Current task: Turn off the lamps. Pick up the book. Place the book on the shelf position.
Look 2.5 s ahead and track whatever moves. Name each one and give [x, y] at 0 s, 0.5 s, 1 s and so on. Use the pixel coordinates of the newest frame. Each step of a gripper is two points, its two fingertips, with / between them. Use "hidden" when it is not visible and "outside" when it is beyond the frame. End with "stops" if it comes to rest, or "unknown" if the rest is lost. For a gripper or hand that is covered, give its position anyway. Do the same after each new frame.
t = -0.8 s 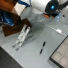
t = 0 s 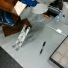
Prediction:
gripper: outside [27, 1]/[39, 6] [28, 7]/[39, 11] [30, 11]/[40, 15] [31, 15]/[41, 19] [32, 17]/[42, 21]

